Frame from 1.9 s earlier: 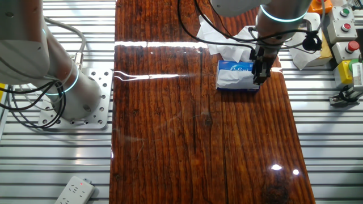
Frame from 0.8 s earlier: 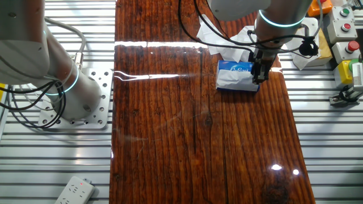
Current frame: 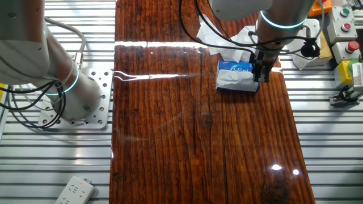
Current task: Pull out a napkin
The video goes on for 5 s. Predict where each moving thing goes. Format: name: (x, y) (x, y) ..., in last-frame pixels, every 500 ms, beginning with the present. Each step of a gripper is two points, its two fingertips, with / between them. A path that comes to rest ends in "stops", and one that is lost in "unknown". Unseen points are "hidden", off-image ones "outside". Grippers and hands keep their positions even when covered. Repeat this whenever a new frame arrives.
gripper: (257, 80)/(257, 80) (258, 80)/(258, 87) (258, 78)/(258, 93) (257, 77)/(258, 93) (256, 80)/(255, 91) (255, 83)/(255, 86) (255, 84)/(255, 85) (256, 82)/(255, 87) (256, 81)/(256, 86) (256, 81)/(256, 86) (257, 82)/(257, 84)

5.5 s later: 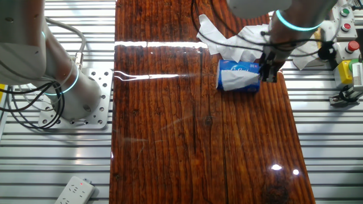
white paper napkin: (239, 79) (247, 73) (252, 68) (256, 63) (261, 57) (264, 52) (265, 48) (265, 45) (262, 43) (258, 41) (256, 39)
gripper: (262, 78)/(262, 78) (271, 67)/(271, 67) (272, 57)/(272, 57) (277, 49)/(277, 49) (280, 43)/(280, 43) (284, 36)/(284, 36) (286, 31)/(286, 31) (283, 28)/(283, 28) (281, 25)/(281, 25) (275, 22)/(275, 22) (272, 20)/(272, 20)

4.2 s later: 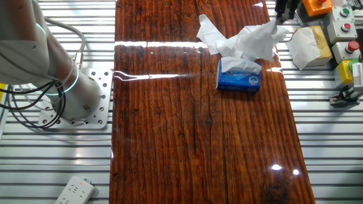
white paper napkin: (260, 42) (257, 40) (255, 39) (251, 40) (248, 44) (247, 47) (249, 49) stops
gripper: (279, 24)/(279, 24) (274, 21)/(274, 21) (271, 20)/(271, 20) (266, 21)/(266, 21) (264, 29)/(264, 29) (263, 35)/(263, 35) (262, 38)/(262, 38) (262, 42)/(262, 42) (262, 45)/(262, 45) (260, 47)/(260, 47) (260, 47)/(260, 47)

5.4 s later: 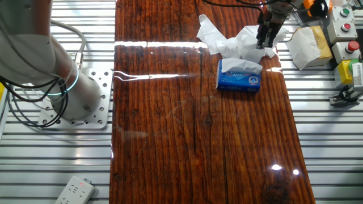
gripper: (259, 48)/(259, 48) (259, 47)/(259, 49) (261, 42)/(259, 52) (263, 34)/(261, 58) (261, 45)/(261, 66) (262, 49)/(262, 70) (261, 53)/(260, 69) (259, 56)/(258, 68) (256, 61)/(256, 68) (256, 64)/(256, 65) (256, 64)/(256, 65)

